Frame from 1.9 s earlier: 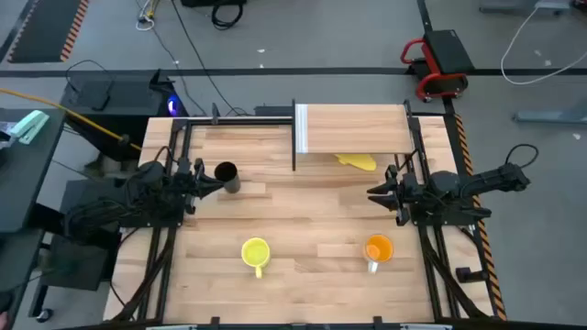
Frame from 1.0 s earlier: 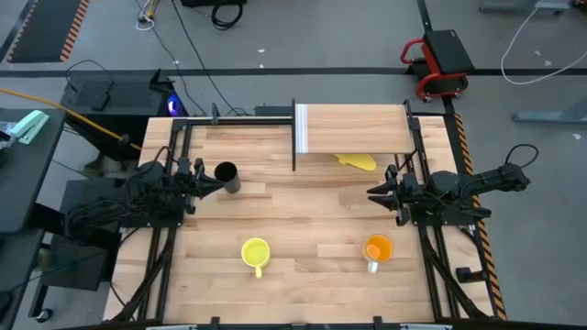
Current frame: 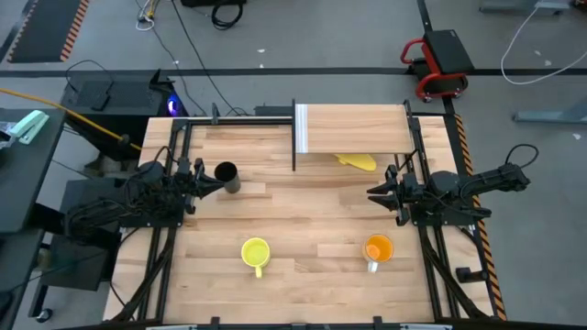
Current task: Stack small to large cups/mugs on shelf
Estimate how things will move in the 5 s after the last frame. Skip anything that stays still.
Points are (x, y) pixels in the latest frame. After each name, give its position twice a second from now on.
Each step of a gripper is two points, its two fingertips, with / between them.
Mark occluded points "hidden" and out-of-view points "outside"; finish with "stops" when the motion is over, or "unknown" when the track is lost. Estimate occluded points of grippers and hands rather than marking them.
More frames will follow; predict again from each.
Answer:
robot's left gripper: (225, 184)/(225, 185) (224, 178)/(223, 179) (218, 160)/(218, 160) (210, 152)/(210, 152) (175, 142)/(174, 142) (181, 139)/(180, 140) (196, 148)/(197, 148) (198, 153)/(202, 154) (210, 158)/(217, 161) (215, 162)/(222, 166) (219, 163)/(226, 167)
robot's right gripper: (368, 197)/(366, 191) (368, 197)/(367, 191) (389, 177)/(386, 172) (401, 169)/(397, 164) (423, 154)/(417, 151) (427, 148)/(422, 144) (399, 153)/(399, 151) (385, 165)/(386, 162) (376, 175)/(378, 172) stops

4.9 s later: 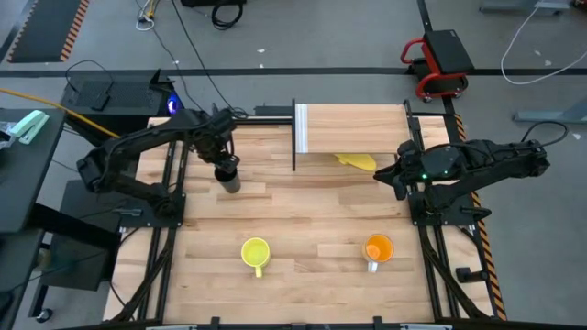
tall black cup: (227, 177) (229, 176) (238, 177) (256, 184) (275, 193) (287, 198) (292, 199) (292, 200) (294, 203) stops
robot's left gripper: (218, 164)/(225, 168) (223, 162)/(228, 165) (229, 165)/(229, 165) (248, 176)/(249, 176) (260, 187)/(260, 188) (281, 187)/(282, 188) (285, 189)/(286, 190) (285, 190)/(286, 191) (286, 193)/(287, 194) (291, 195)/(293, 197) (292, 194)/(295, 197)
robot's right gripper: (374, 178)/(376, 174) (374, 178)/(376, 174) (373, 178)/(375, 175) (366, 183)/(368, 180) (357, 190)/(360, 185) (349, 187)/(352, 183) (344, 188)/(346, 183) (340, 187)/(343, 182) (333, 195)/(335, 190) (327, 196)/(329, 191) (327, 196)/(329, 190)

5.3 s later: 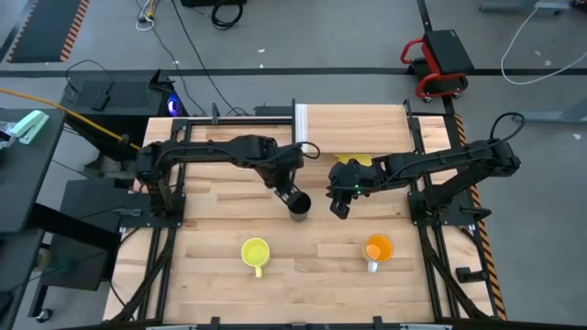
tall black cup: (299, 206) (301, 206) (303, 206) (305, 205) (309, 207) stops
robot's left gripper: (283, 186)/(288, 191) (249, 191)/(253, 196) (274, 201)/(277, 204) (289, 202)/(292, 204) (295, 205)/(298, 207) (296, 196)/(298, 198) (300, 185)/(303, 188) (303, 190)/(306, 194) (305, 191)/(309, 196) stops
robot's right gripper: (327, 196)/(329, 190) (331, 200)/(333, 196) (326, 193)/(329, 189) (321, 197)/(324, 193) (320, 199)/(323, 195) (329, 193)/(332, 189) (349, 187)/(352, 183) stops

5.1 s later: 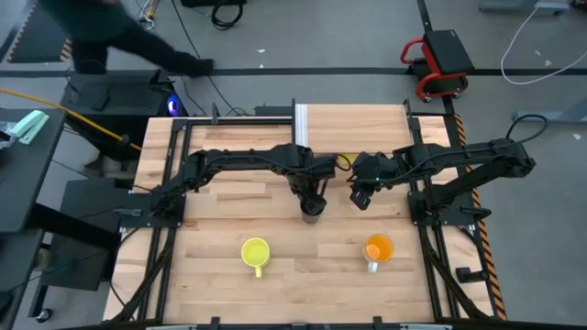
tall black cup: (312, 208) (316, 196) (318, 171) (319, 146) (315, 129) (313, 123) (311, 122) (309, 122) (311, 125) (313, 126) (317, 127)
robot's left gripper: (307, 196)/(308, 197) (308, 182)/(309, 182) (311, 162)/(311, 162) (305, 132)/(305, 132) (301, 117)/(301, 117) (300, 113)/(300, 113) (299, 111)/(299, 111) (301, 113)/(301, 114) (304, 116)/(304, 117) (308, 116)/(309, 117) (309, 111)/(312, 114)
robot's right gripper: (351, 188)/(354, 183) (351, 185)/(354, 181) (349, 181)/(351, 176) (343, 172)/(346, 167) (337, 137)/(339, 136) (333, 128)/(333, 128) (324, 132)/(324, 132) stops

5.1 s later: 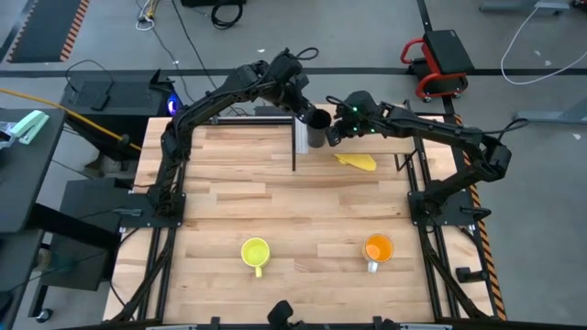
robot's left gripper: (307, 108)/(311, 111) (294, 97)/(299, 100) (286, 119)/(290, 122) (289, 118)/(291, 121) (289, 118)/(291, 120) (278, 125)/(281, 128) (268, 136)/(270, 139) (272, 170)/(274, 173) (256, 206)/(258, 208) (218, 215)/(220, 216) (225, 250)/(229, 252)
robot's right gripper: (329, 129)/(329, 129) (339, 128)/(339, 128) (326, 147)/(326, 147) (323, 142)/(323, 142) (323, 133)/(323, 133) (332, 140)/(332, 140) (374, 155)/(374, 155) (393, 177)/(393, 177) (395, 184)/(395, 184) (389, 183)/(389, 183) (385, 185)/(386, 185)

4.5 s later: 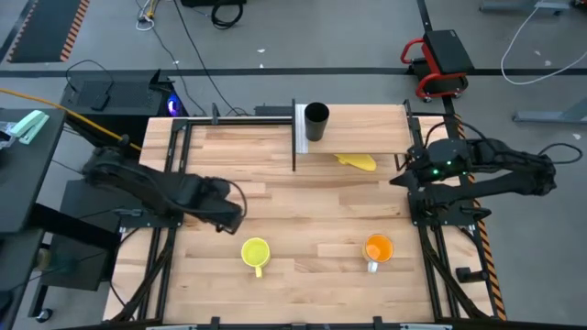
yellow mug: (256, 254) (261, 254) (267, 255) (273, 255) (278, 258) (283, 260) (286, 261) (288, 260) (300, 253) (312, 247) (314, 244)
robot's left gripper: (218, 215)/(220, 216) (225, 250)/(229, 252) (246, 251)/(248, 252) (261, 244)/(263, 245) (278, 247)/(279, 247) (271, 241)/(272, 241) (249, 264)/(250, 265) (262, 268)/(263, 269) (281, 272)/(282, 272) (299, 254)/(300, 254) (300, 243)/(301, 244)
robot's right gripper: (389, 183)/(389, 183) (385, 185)/(386, 185) (384, 185)/(385, 185) (382, 185)/(382, 184) (382, 187)/(382, 187) (395, 202)/(395, 202) (399, 233)/(400, 233) (399, 241)/(401, 240) (399, 243)/(401, 242) (398, 245)/(400, 244) (394, 245)/(398, 242)

